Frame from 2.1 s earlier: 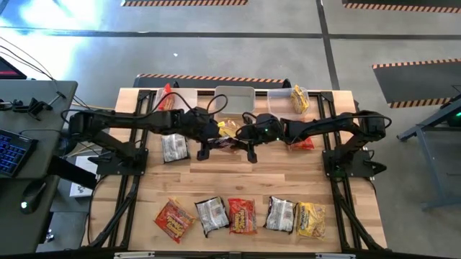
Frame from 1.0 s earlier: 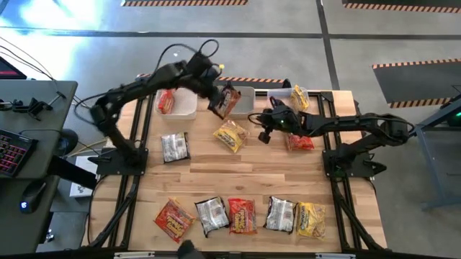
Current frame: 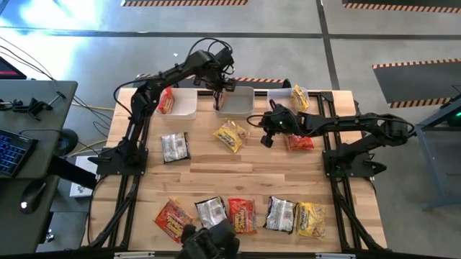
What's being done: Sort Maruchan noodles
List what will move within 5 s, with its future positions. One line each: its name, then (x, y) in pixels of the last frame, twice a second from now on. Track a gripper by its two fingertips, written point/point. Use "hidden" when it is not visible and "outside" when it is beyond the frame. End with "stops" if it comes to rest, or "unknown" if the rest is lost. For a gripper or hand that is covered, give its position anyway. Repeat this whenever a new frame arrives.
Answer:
robot's left gripper: (218, 90)/(218, 90) (218, 95)/(219, 95) (216, 94)/(219, 95) (214, 90)/(218, 93) (224, 90)/(226, 93) (229, 131)/(229, 133) (219, 162)/(219, 164) (203, 188)/(202, 192) (192, 199)/(190, 208) (191, 206)/(188, 214) (193, 214)/(190, 222)

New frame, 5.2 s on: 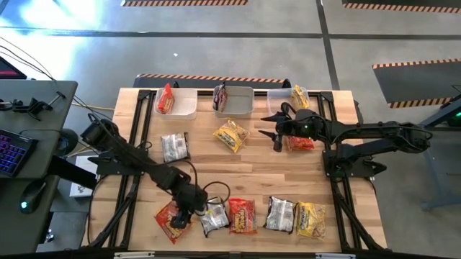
red noodle packet: (174, 222) (173, 222) (173, 221) (175, 220) (179, 216) (180, 214) (181, 214) (181, 213) (184, 212) (192, 204) (204, 192)
robot's left gripper: (192, 214)/(189, 223) (195, 219)/(193, 223) (194, 220)/(194, 221) (196, 215)/(196, 215) (195, 199)/(195, 199) (194, 204)/(194, 206) (175, 217)/(174, 226) (161, 224)/(163, 233) (165, 218)/(167, 223) (171, 196)/(171, 196) (197, 174)/(197, 175)
robot's right gripper: (259, 130)/(261, 120) (259, 131)/(261, 120) (259, 131)/(261, 121) (259, 131)/(262, 121) (260, 132)/(262, 122) (260, 132)/(262, 123) (260, 132)/(262, 123) (260, 132)/(262, 123) (260, 133)/(262, 123) (259, 138)/(259, 128) (246, 157)/(243, 148)

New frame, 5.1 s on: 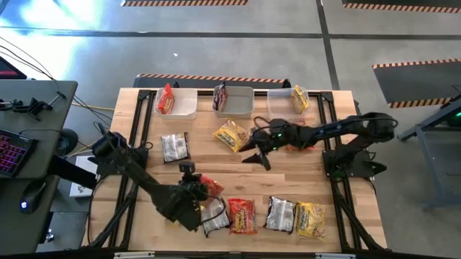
red noodle packet: (207, 189) (213, 186) (213, 187) (212, 188) (209, 189) (208, 193) (212, 201) (212, 201) (205, 179) (189, 149) (173, 119)
robot's left gripper: (201, 174)/(201, 174) (207, 171)/(207, 171) (209, 172)/(209, 172) (210, 172)/(210, 172) (200, 182)/(201, 186) (201, 189)/(207, 201) (207, 198)/(211, 210) (208, 202)/(208, 203) (203, 181)/(203, 181) (191, 127)/(191, 128) (168, 97)/(168, 97)
robot's right gripper: (242, 162)/(239, 153) (229, 185)/(225, 175) (220, 188)/(218, 179) (217, 190)/(215, 184) (218, 191)/(216, 187) (218, 195)/(216, 192) (220, 201)/(217, 198) (219, 200)/(215, 193) (230, 183)/(228, 176) (250, 147)/(250, 145) (252, 130)/(252, 130)

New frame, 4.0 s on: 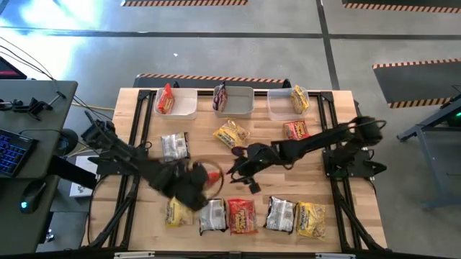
red noodle packet: (205, 179) (189, 149) (173, 119) (164, 101) (161, 101) (160, 100) (160, 100) (162, 99) (164, 97) (171, 98) (172, 99)
red noodle packet: (166, 99) hidden hidden hidden (156, 99) (154, 98) (153, 97) (153, 97) (153, 96) (160, 96) hidden
robot's left gripper: (203, 181)/(203, 181) (191, 127)/(191, 128) (168, 97)/(168, 97) (168, 96)/(168, 96) (167, 96)/(167, 97) (162, 93)/(165, 95) (158, 91)/(162, 93) (182, 97)/(183, 98) (184, 98)/(184, 98) (193, 93)/(193, 93) (205, 87)/(205, 87)
robot's right gripper: (230, 183)/(228, 176) (250, 147)/(250, 145) (252, 130)/(252, 130) stops

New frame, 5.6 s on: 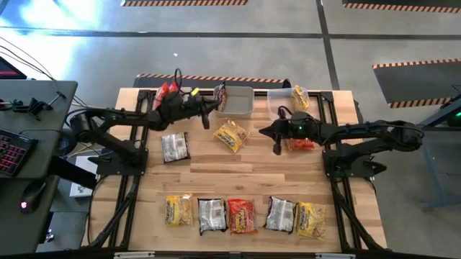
yellow noodle packet: (311, 220) (311, 220) (311, 220) (311, 222) (313, 222) (308, 215) (292, 187) (269, 145) (263, 132) (262, 131) (256, 137)
robot's left gripper: (221, 102)/(221, 102) (228, 115)/(228, 115) (232, 124)/(232, 124) (234, 132)/(234, 132) (234, 135)/(234, 135) (234, 135)/(234, 135) (234, 138)/(234, 138) (235, 145)/(235, 149) (240, 141)/(241, 149) (240, 144)/(241, 148) (240, 146)/(240, 147)
robot's right gripper: (259, 131)/(259, 131) (292, 161)/(292, 161) (302, 198)/(304, 192) (302, 215)/(303, 205) (300, 215)/(300, 211) (296, 206)/(296, 206) (288, 170)/(288, 170) (277, 141)/(277, 141) (269, 142)/(269, 142) (266, 138)/(267, 137) (265, 138)/(265, 138)

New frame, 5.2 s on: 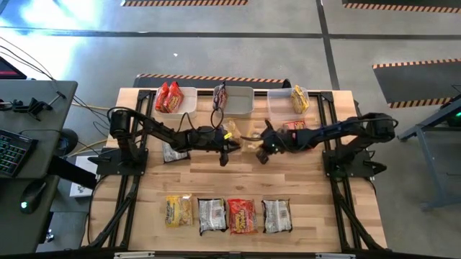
yellow noodle packet: (253, 141) (249, 147) (248, 149) (248, 152) (246, 156) (246, 156) (249, 160) stops
robot's left gripper: (240, 145)/(240, 147) (239, 145)/(239, 148) (243, 143)/(244, 146) (245, 140)/(245, 145) (245, 144)/(244, 151) (248, 144)/(248, 151) (248, 147)/(247, 152) (247, 153)/(247, 153) stops
robot's right gripper: (260, 148)/(260, 148) (253, 160)/(255, 155) (253, 154)/(253, 154) (253, 158)/(253, 158) (248, 166)/(248, 165) (247, 174)/(248, 167) (254, 171)/(256, 163) (257, 167)/(259, 160) (257, 165)/(260, 159) (257, 164)/(260, 156) (257, 157)/(260, 149)

